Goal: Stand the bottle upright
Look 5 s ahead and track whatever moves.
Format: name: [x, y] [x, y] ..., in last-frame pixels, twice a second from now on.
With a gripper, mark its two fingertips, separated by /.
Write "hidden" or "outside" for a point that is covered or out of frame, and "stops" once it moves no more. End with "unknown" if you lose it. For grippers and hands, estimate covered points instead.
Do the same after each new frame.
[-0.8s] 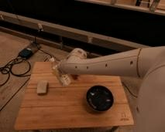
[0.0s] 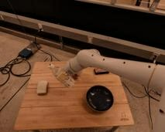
clear plastic bottle: [63, 76] [70, 71] [71, 70] [71, 69] [72, 70] [78, 71] [83, 74] [87, 75] [88, 75] stops
robot's right gripper: [59, 75]/[59, 74] [68, 71]/[68, 70] [68, 69]/[68, 68] [67, 69]/[68, 68] [70, 68]/[70, 67] [76, 71]/[76, 70] [82, 73]/[82, 72] [86, 74]/[86, 73] [87, 74]/[87, 73] [87, 74]/[87, 73] [86, 79]/[88, 70]

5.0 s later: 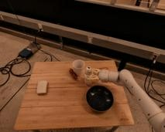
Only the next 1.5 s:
robot's right gripper: [86, 79]/[88, 70] [85, 82]/[89, 68] stops

